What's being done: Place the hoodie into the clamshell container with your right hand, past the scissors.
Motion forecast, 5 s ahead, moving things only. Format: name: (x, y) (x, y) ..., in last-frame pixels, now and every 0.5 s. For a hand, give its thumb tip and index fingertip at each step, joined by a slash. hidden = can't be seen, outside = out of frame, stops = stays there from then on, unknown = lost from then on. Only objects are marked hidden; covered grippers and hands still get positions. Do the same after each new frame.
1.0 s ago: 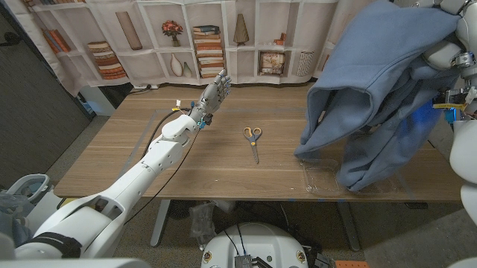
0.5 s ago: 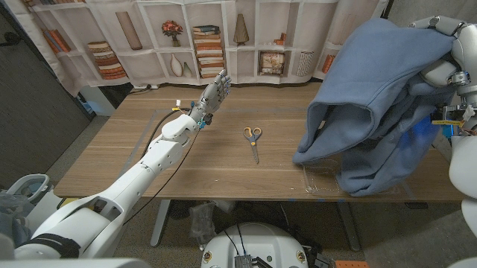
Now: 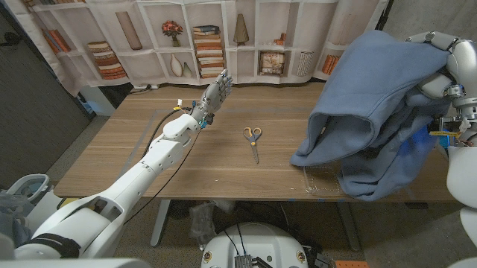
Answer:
blue hoodie: (372, 115) (369, 124) (365, 131) (363, 138) (360, 144) (358, 149) (357, 152) (354, 155) (352, 157) (351, 158) (349, 159)
right robot hand: (405, 74)/(402, 42) (398, 84)/(395, 55) (393, 94)/(389, 66) (387, 104)/(383, 77) (379, 113)/(374, 87) (374, 122)/(370, 96) (370, 129)/(370, 103) (366, 136)/(365, 110) (361, 142)/(360, 116) (358, 146)/(356, 121) (353, 149)/(352, 125)

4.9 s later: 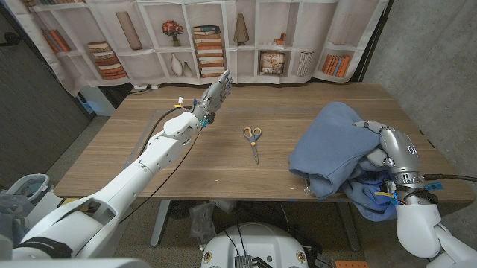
right robot hand: (354, 149)/(353, 124) (349, 152)/(347, 129) (346, 153)/(344, 131) (344, 154)/(343, 130) (345, 156)/(340, 127) (345, 156)/(341, 123) (347, 156)/(345, 121) (349, 155)/(352, 121) (351, 149)/(361, 119) (356, 141)/(372, 115) (361, 129)/(375, 107)

